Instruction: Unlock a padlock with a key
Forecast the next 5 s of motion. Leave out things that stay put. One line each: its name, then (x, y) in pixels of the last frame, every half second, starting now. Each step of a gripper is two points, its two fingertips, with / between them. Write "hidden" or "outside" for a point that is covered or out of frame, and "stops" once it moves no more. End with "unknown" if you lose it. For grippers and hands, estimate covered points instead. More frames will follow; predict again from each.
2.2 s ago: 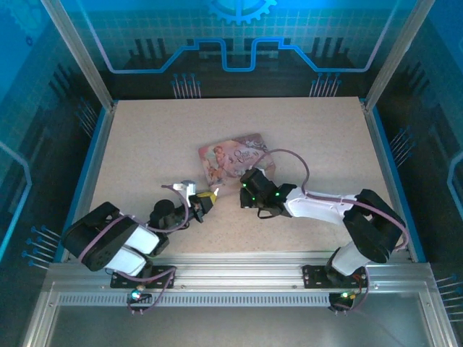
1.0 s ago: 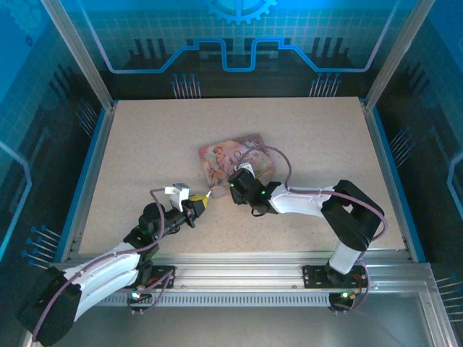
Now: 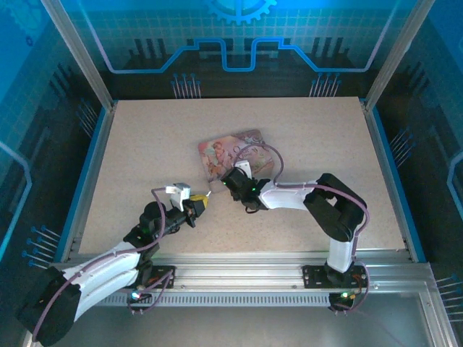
pink illustrated tin box: (236, 160) (235, 161) (231, 163) (228, 166) (226, 167) (229, 166) stops
small silver key: (208, 194) (211, 195) (219, 197) (224, 197) (229, 192) (228, 189) stops
robot's left gripper: (204, 196)/(204, 196) (207, 198)/(207, 198) (217, 198)/(217, 199) (223, 197)/(223, 197) (228, 193)/(228, 193) (227, 192)/(227, 192) stops
robot's right gripper: (241, 183)/(246, 182) (239, 182)/(243, 181) (233, 184)/(236, 184) (234, 182)/(237, 183) (232, 183)/(235, 184) stops

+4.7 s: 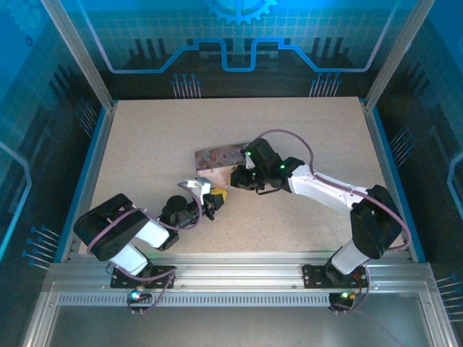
small blue padlock: (231, 174) (232, 175) hidden hidden hidden hidden hidden hidden (233, 195) stops
small silver key: (226, 188) (228, 187) (229, 189) (229, 192) (229, 195) (229, 198) (230, 201) stops
robot's left gripper: (225, 190)/(225, 190) (226, 189)/(226, 189) (229, 190)/(229, 190) (229, 190)/(229, 190) (229, 192)/(229, 192) (228, 200)/(228, 200) (227, 202)/(227, 202) stops
robot's right gripper: (233, 180)/(235, 181) (233, 179)/(235, 179) (234, 182)/(236, 182) (233, 183)/(235, 183) (233, 184)/(236, 185) (228, 193)/(237, 194) (229, 192)/(242, 194) (236, 198)/(247, 202) (230, 200)/(238, 207) (229, 197)/(234, 202) (230, 197)/(232, 199)

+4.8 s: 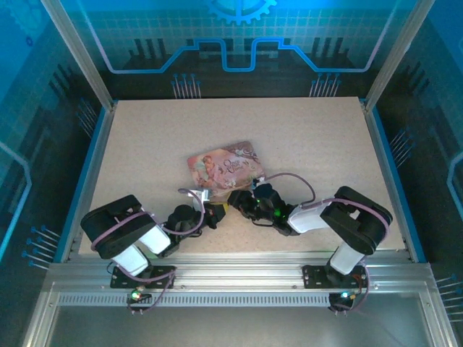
pink illustrated tin box: (226, 171) (225, 171) (225, 172) (225, 173) (227, 175) (229, 176) (233, 178) (238, 180) stops
small blue padlock: (231, 194) (232, 194) (233, 194) (235, 195) (240, 196) (245, 197) (251, 197) hidden (252, 201) stops
small silver key: (226, 202) hidden hidden hidden hidden hidden (252, 213) hidden hidden (252, 215) (251, 212)
robot's left gripper: (226, 204)/(226, 204) (227, 207)/(227, 207) (230, 210)/(230, 210) (231, 212)/(231, 212) (218, 204)/(224, 209) (209, 199)/(216, 204) (204, 181)/(213, 186) (209, 183)/(218, 188) (208, 184)/(217, 188) stops
robot's right gripper: (229, 195)/(234, 201) (233, 198)/(234, 199) (235, 201)/(236, 202) (234, 203)/(235, 203) (236, 202)/(237, 202) (245, 204)/(245, 204) (258, 199)/(259, 199) (259, 204)/(259, 204) (257, 212)/(264, 210) (258, 210)/(266, 208) (250, 206)/(255, 205)

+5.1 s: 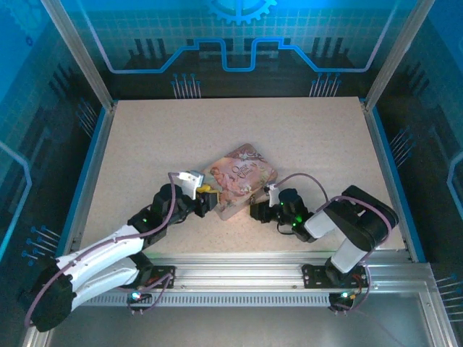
pink illustrated tin box: (239, 181) (239, 181) (240, 180) (242, 180) (246, 180) (249, 179) (250, 178) (254, 179) (253, 179) (252, 179) (227, 159)
small blue padlock: (252, 202) (251, 202) (255, 202) (259, 201) (265, 200) (270, 197) (272, 194) hidden hidden hidden hidden
small silver key: (251, 212) (250, 212) (253, 212) (256, 211) (261, 209) (265, 207) (268, 202) hidden hidden hidden (215, 188)
robot's left gripper: (207, 187)/(216, 191) (206, 186)/(215, 190) (205, 188)/(214, 192) (208, 187)/(216, 191) (214, 181)/(222, 186) (215, 183)/(223, 188) (216, 188)/(223, 193) (222, 197)/(228, 202) (222, 198)/(229, 203) (220, 199)/(227, 204) (206, 197)/(214, 202)
robot's right gripper: (250, 205)/(254, 204) (251, 206)/(254, 206) (254, 206)/(254, 206) (261, 206)/(261, 206) (270, 206)/(270, 206) (272, 197)/(272, 197) (276, 194)/(276, 194) (280, 197)/(280, 197) (282, 197)/(282, 197) (270, 206)/(270, 206) (232, 187)/(232, 187)

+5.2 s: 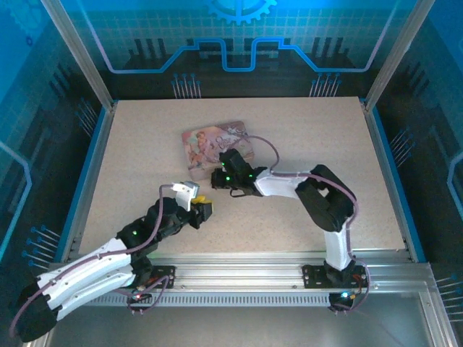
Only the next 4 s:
pink illustrated tin box: (217, 150) (214, 145) (211, 141) stops
small blue padlock: hidden hidden (216, 182) hidden hidden (241, 198) stops
small silver key: (215, 188) (214, 185) (218, 195) (229, 202) (238, 207) stops
robot's left gripper: (202, 197)/(210, 201) (190, 197)/(199, 201) (186, 194)/(197, 197) (194, 195)/(204, 198) (193, 194)/(204, 196) (170, 166)/(196, 170) (152, 177)/(177, 179) (151, 168)/(175, 169) (151, 160)/(175, 161)
robot's right gripper: (215, 177)/(215, 177) (200, 166)/(200, 166) (219, 185)/(219, 185) (231, 201)/(232, 201) (237, 195)/(247, 195) (272, 160)/(299, 158) (312, 174)/(338, 176) (306, 167)/(331, 168) (304, 158)/(329, 158)

